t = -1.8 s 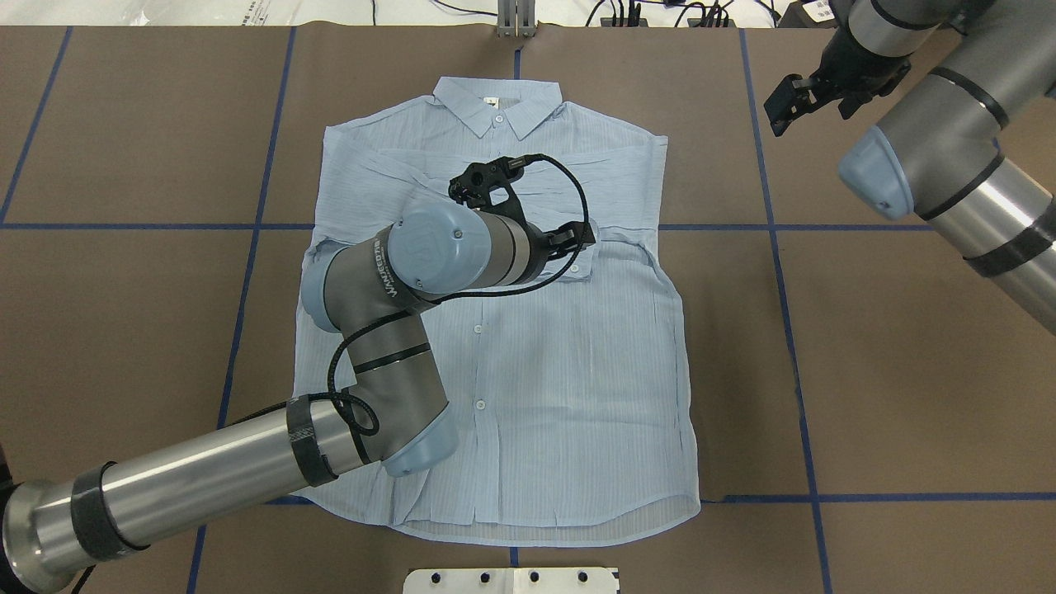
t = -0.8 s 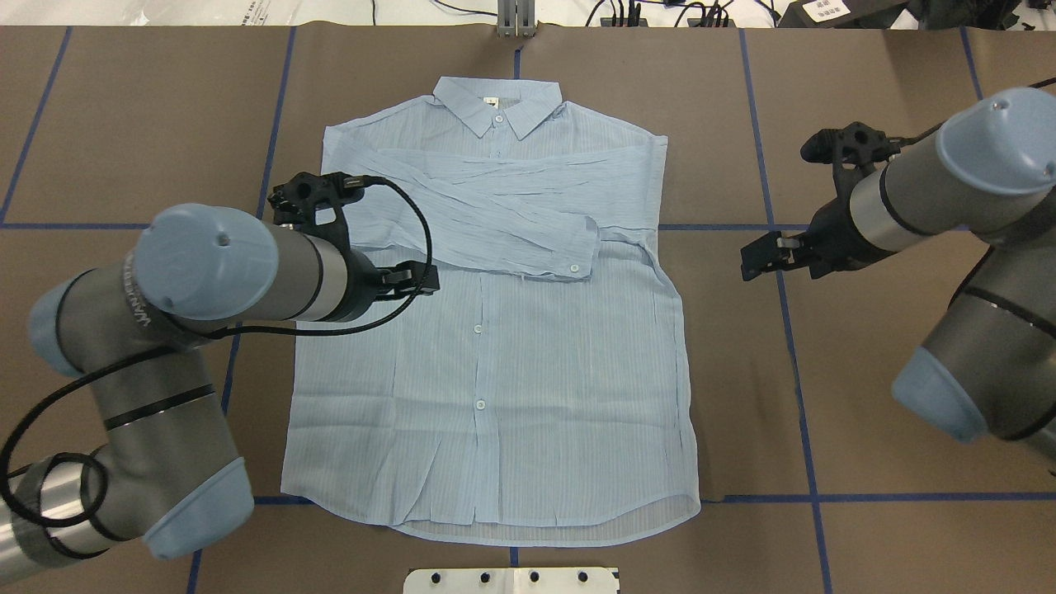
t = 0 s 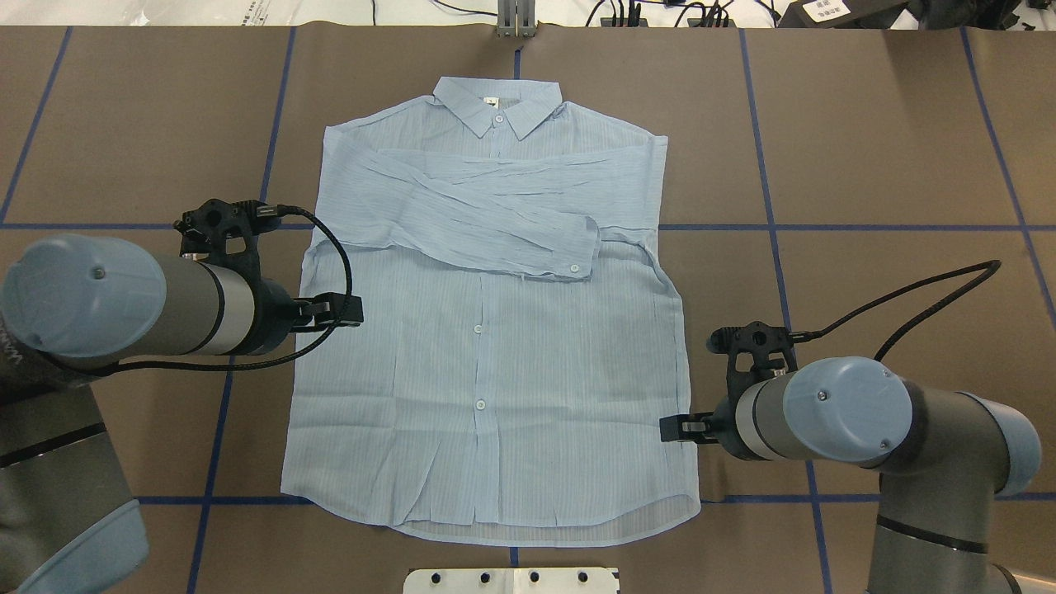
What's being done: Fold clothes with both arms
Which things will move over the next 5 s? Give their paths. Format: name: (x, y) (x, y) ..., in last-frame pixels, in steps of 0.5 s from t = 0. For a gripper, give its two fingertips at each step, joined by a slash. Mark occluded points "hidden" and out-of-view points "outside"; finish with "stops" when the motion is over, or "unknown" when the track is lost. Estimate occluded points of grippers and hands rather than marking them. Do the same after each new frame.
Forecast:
robot's left gripper: (287, 327)/(355, 317) (290, 328)/(358, 318) (292, 329)/(360, 319) (293, 329)/(361, 319) (293, 329)/(362, 319) (293, 329)/(362, 319) (294, 329)/(362, 319) (295, 330)/(363, 320) (295, 330)/(363, 320) (292, 332)/(360, 322) (280, 382)/(348, 368)
robot's right gripper: (675, 429)/(740, 427) (668, 463)/(732, 459) (678, 479)/(734, 476) (683, 489)/(727, 486) (690, 494)/(713, 492) (685, 500)/(707, 498) (687, 504)/(705, 502) (688, 504)/(705, 502) (692, 503)/(702, 502) (690, 492)/(690, 492) (678, 478)/(678, 478)

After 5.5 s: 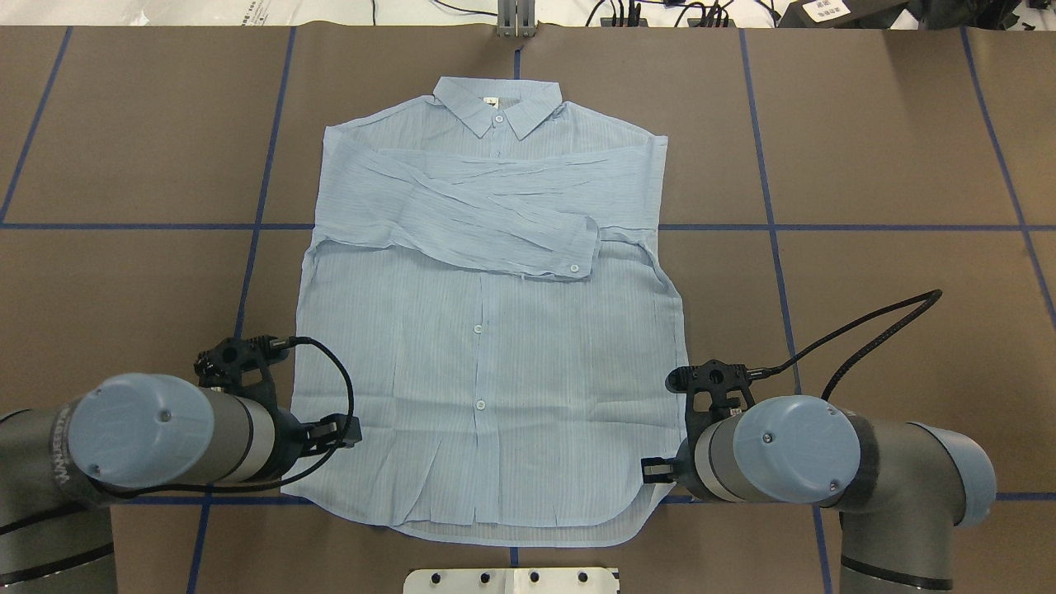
light blue shirt: (492, 320) (492, 320) (492, 320) (492, 319) (492, 319) (492, 318) (492, 317) (492, 316) (491, 298) (489, 271) (487, 244)
robot's left gripper: (282, 469)/(346, 451) (271, 495)/(330, 479) (271, 497)/(325, 482) (274, 496)/(319, 484) (279, 491)/(315, 481) (284, 485)/(308, 478) (296, 483)/(299, 482) (296, 463)/(297, 463) (284, 401)/(285, 401) (252, 338)/(253, 338) (251, 320)/(251, 320)
robot's right gripper: (673, 471)/(673, 471) (672, 468)/(672, 468) (672, 466)/(673, 466) (673, 465)/(673, 465) (675, 461)/(676, 461) (677, 459)/(677, 459) (678, 457)/(678, 457) (679, 442)/(679, 442) (680, 396)/(680, 396) (694, 343)/(694, 343) (694, 305)/(694, 305)

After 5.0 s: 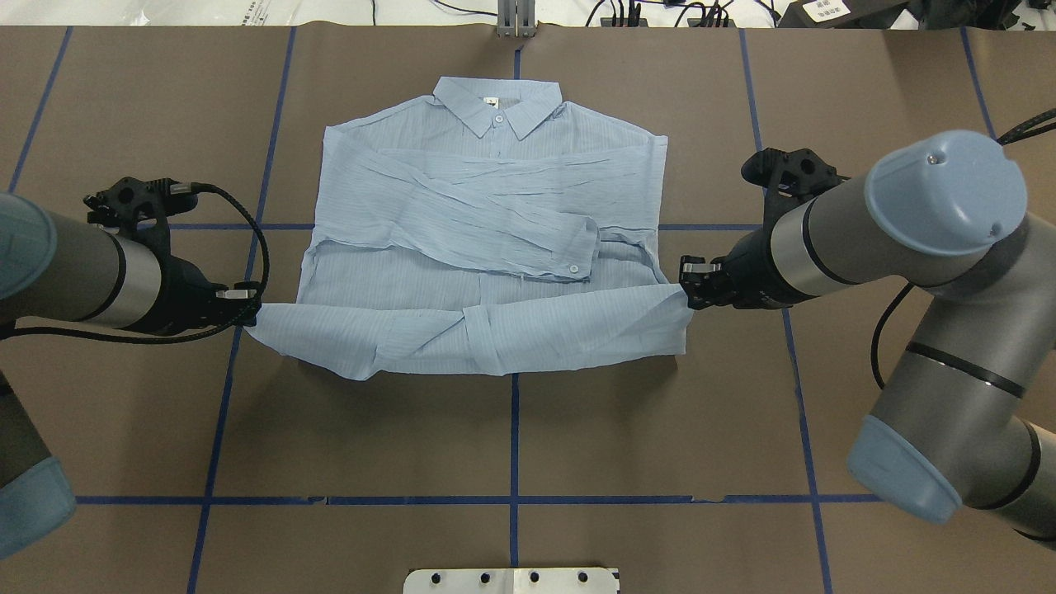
light blue shirt: (487, 241) (487, 225) (488, 209) (489, 197) (490, 195) (490, 196) (490, 196) (490, 196) (490, 196) (490, 196) (506, 207)
robot's left gripper: (252, 316)/(252, 316) (256, 248)/(256, 248) (270, 168)/(270, 168) (302, 129)/(302, 129) (315, 123)/(315, 123) (309, 119)/(325, 113) (275, 108)/(326, 87) stops
robot's right gripper: (692, 299)/(693, 299) (686, 231)/(687, 231) (678, 146)/(679, 146) (656, 111)/(657, 112) (673, 101)/(673, 101) (663, 104)/(673, 108) (640, 129)/(694, 146) (640, 227)/(695, 239) (640, 261)/(689, 270) (660, 273)/(674, 275) (676, 277)/(676, 277)

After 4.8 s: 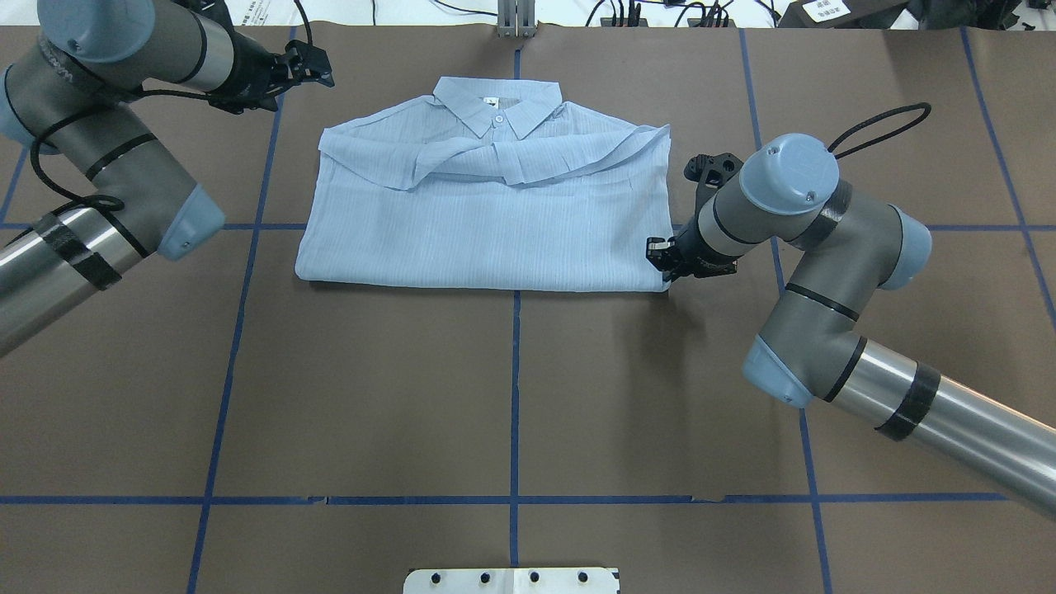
light blue shirt: (490, 196) (525, 219) (592, 278) (638, 373) (643, 400) stops
robot's left gripper: (279, 104)/(330, 82) (280, 103)/(331, 81) (279, 104)/(331, 81) (286, 103)/(337, 80) (293, 117)/(344, 93) (341, 210)/(393, 182) (404, 328)/(453, 304) (414, 346)/(457, 325) (422, 344)/(459, 326) (424, 344)/(460, 327) (446, 332)/(446, 332)
robot's right gripper: (668, 275)/(668, 275) (710, 295)/(710, 295) (781, 378)/(782, 378) (774, 554)/(775, 554) (729, 576)/(764, 566) (703, 402)/(765, 399) (716, 332)/(779, 336) (717, 326)/(780, 330) stops

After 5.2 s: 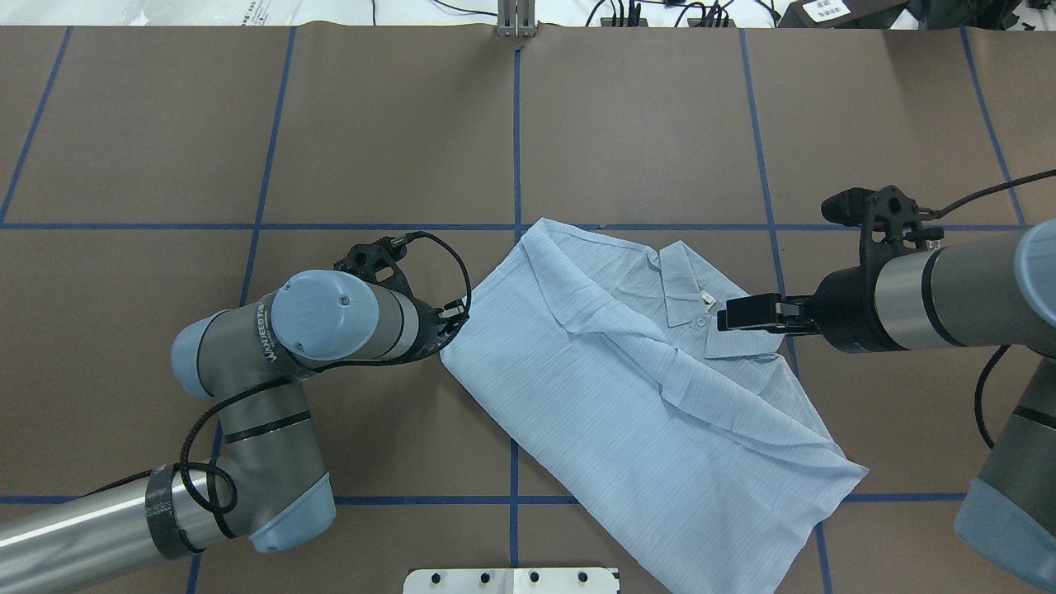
light blue shirt: (645, 403) (568, 348) (540, 315) (523, 292) stops
robot's left gripper: (438, 313)/(438, 313) (401, 198)/(402, 198) (429, 113)/(429, 112) (404, 102)/(437, 90) (340, 119)/(391, 100) (307, 137)/(365, 119) (298, 149)/(357, 131) stops
robot's right gripper: (721, 321)/(784, 326) (723, 319)/(786, 324) (723, 316)/(786, 321) (717, 315)/(780, 320) (669, 319)/(733, 319) (570, 365)/(636, 351) (561, 400)/(620, 374) (567, 405)/(623, 378) (570, 412)/(626, 385) (583, 400)/(638, 372) (650, 382)/(704, 354)

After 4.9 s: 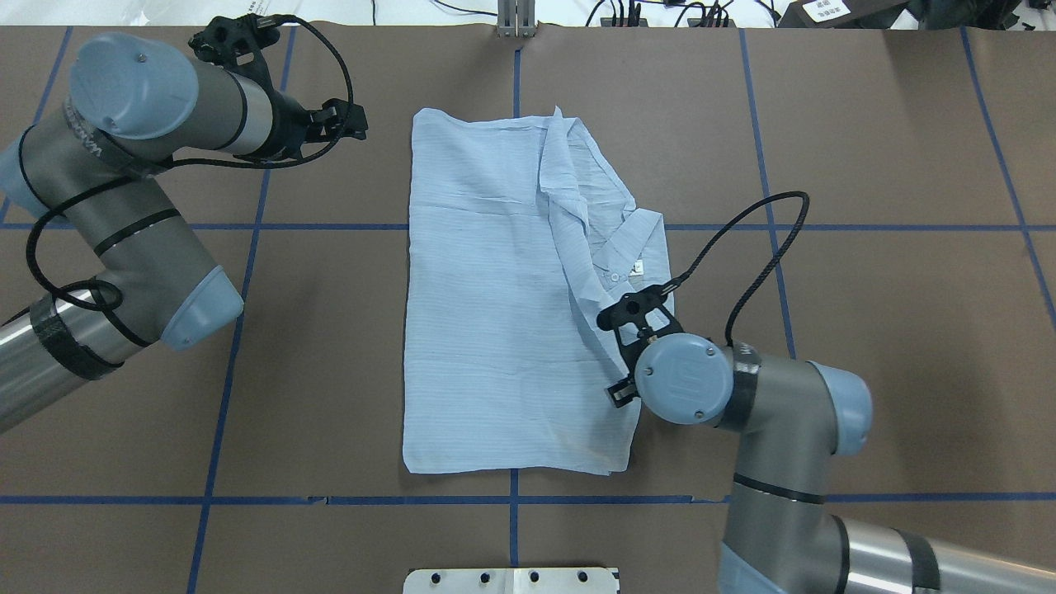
robot's left gripper: (303, 151)/(361, 133) (304, 152)/(362, 135) (305, 153)/(363, 136) (344, 237)/(399, 213) (375, 374)/(430, 342) (389, 443)/(441, 412) (396, 464)/(445, 437) (407, 458)/(436, 442) (422, 446)/(423, 445) (420, 436)/(420, 436) (418, 432)/(419, 432)
robot's right gripper: (630, 385)/(685, 357) (715, 360)/(771, 329) (637, 298)/(694, 269) (613, 306)/(676, 288) (603, 329)/(670, 325) (599, 340)/(667, 336) (603, 343)/(671, 339) (605, 343)/(673, 339) (608, 346)/(677, 343) (582, 400)/(650, 411) (570, 446)/(633, 471)

